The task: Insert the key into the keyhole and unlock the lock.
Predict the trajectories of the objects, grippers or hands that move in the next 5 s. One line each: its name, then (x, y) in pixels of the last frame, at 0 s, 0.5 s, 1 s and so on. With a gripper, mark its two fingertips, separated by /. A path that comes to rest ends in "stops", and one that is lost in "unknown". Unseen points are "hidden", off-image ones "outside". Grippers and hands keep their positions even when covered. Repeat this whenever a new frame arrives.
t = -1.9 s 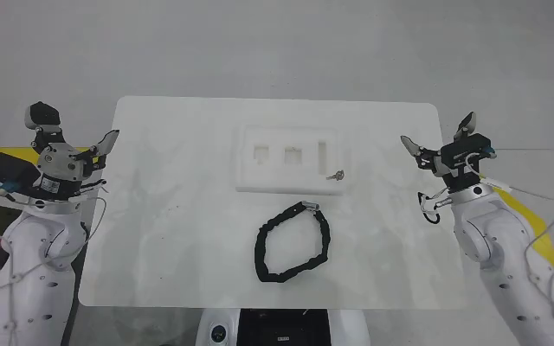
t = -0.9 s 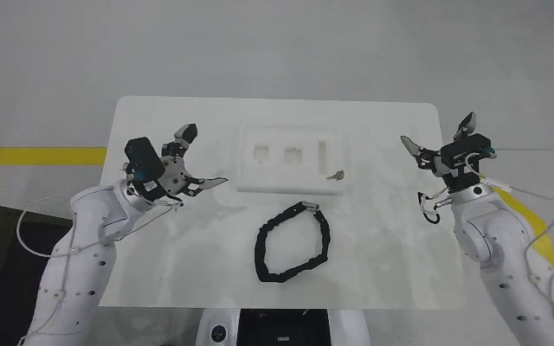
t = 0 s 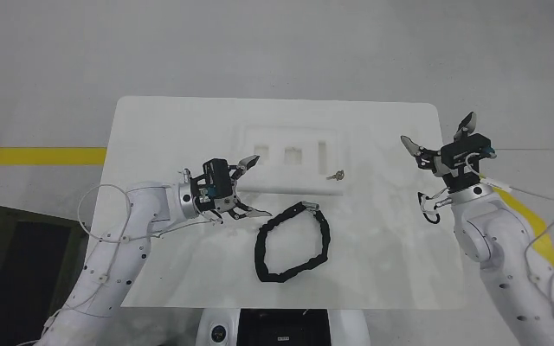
black chain lock: (293, 242) (293, 242) (293, 242) (293, 242) (293, 242) (293, 242) (293, 242) (293, 242) (297, 239) (284, 223) (273, 210)
robot's left gripper: (258, 156)/(271, 217) (273, 170)/(278, 232) (309, 192)/(300, 249) (313, 192)/(301, 244) (316, 190)/(303, 239) (316, 198)/(308, 226) (314, 197)/(309, 221) (316, 205)/(314, 213) (320, 199)/(320, 204) (285, 174)/(286, 180) (261, 176)/(263, 181)

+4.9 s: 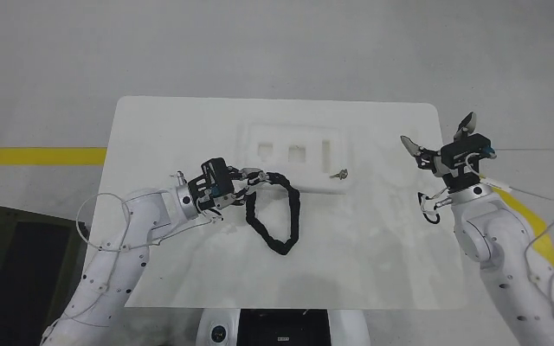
black chain lock: (274, 210) (272, 211) (270, 212) (269, 213) (269, 213) (269, 213) (270, 213) (270, 212) (274, 210) (281, 207) (284, 203)
small metal key: (340, 175) (340, 175) (340, 175) (340, 175) (338, 177) (340, 175) (353, 167) (356, 164) (335, 170) (314, 178) (306, 180)
white foam block: (294, 157) (294, 157) (294, 157) (294, 158) (293, 159) (295, 157) (304, 154) (313, 152) stops
robot's left gripper: (264, 173)/(266, 178) (258, 178)/(260, 184) (258, 178)/(260, 184) (258, 178)/(260, 184) (258, 178)/(260, 184) (258, 178)/(260, 184) (260, 179)/(262, 184) (263, 178)/(264, 183) (268, 174)/(270, 179) (284, 172)/(285, 178) (287, 173)/(289, 178)
robot's right gripper: (397, 139)/(462, 112) (374, 158)/(421, 127) (345, 182)/(379, 155) (330, 185)/(356, 163) (332, 179)/(343, 170) (339, 169)/(339, 168) (350, 163)/(351, 163) (356, 160)/(356, 159) (341, 164)/(341, 163) (314, 180)/(314, 179) (313, 178)/(313, 178)

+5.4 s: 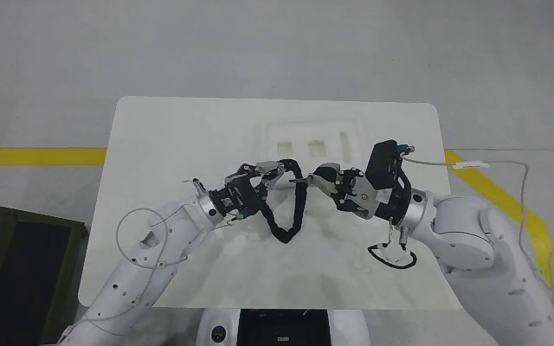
small metal key: (303, 180) (295, 182) (291, 178) (292, 175) (291, 174) (291, 174) (291, 173) (290, 173) (288, 173) stops
robot's right gripper: (310, 177)/(310, 176) (300, 179)/(300, 178) (295, 176)/(295, 176) (296, 172)/(297, 172) (295, 173)/(295, 172) (294, 172)/(294, 171) (293, 172)/(293, 171) (294, 172)/(294, 172) (294, 172)/(295, 172) (289, 174)/(290, 174) (286, 172)/(287, 171)

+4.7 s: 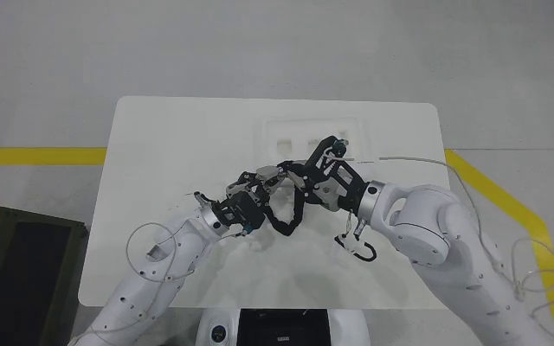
black chain lock: (282, 196) (281, 196) (281, 196) (278, 200) (276, 201) (277, 201) (277, 200) (274, 199) (269, 197) (268, 197) (262, 196)
small metal key: (286, 172) (284, 171) (283, 170) (284, 172) (285, 170) (286, 170) (285, 169) (284, 168) (281, 166) (277, 164) (262, 156)
robot's left gripper: (280, 169)/(283, 173) (280, 168)/(283, 172) (276, 165)/(279, 169) (278, 169)/(281, 175) (279, 166)/(281, 172) (284, 169)/(286, 174) (286, 168)/(287, 174) (287, 164)/(288, 169) (286, 160)/(287, 166) (282, 160)/(283, 165) (270, 155)/(272, 160)
robot's right gripper: (287, 173)/(287, 173) (285, 173)/(285, 173) (275, 186)/(301, 149) (292, 200)/(314, 128) (295, 208)/(297, 142) (289, 186)/(285, 153) (286, 169)/(286, 168) (288, 173)/(287, 171) (283, 173)/(283, 172) (279, 175)/(279, 173) (278, 193)/(296, 136)

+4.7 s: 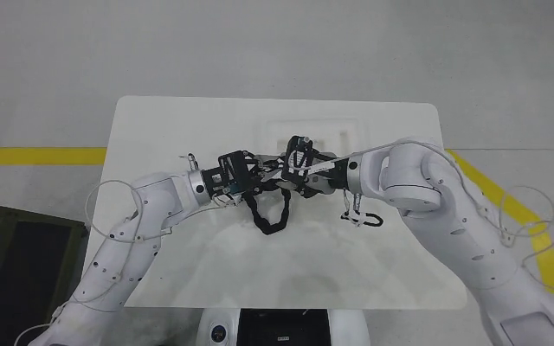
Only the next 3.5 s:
black chain lock: (267, 197) (258, 196) (248, 195) (248, 198) stops
small metal key: (276, 163) (252, 151) (229, 138) (228, 145) (227, 153) stops
robot's left gripper: (280, 159)/(282, 164) (254, 151)/(256, 156) (224, 143)/(227, 147) (222, 158)/(225, 161) (209, 151)/(235, 178) (176, 124)/(222, 162) (88, 115)/(157, 145) (68, 112)/(144, 141)
robot's right gripper: (276, 187)/(282, 161) (283, 188)/(309, 130) (307, 182)/(340, 129) (325, 184)/(361, 137) (329, 181)/(367, 135) (339, 172)/(380, 128) (381, 151)/(433, 120) (391, 146)/(447, 118)

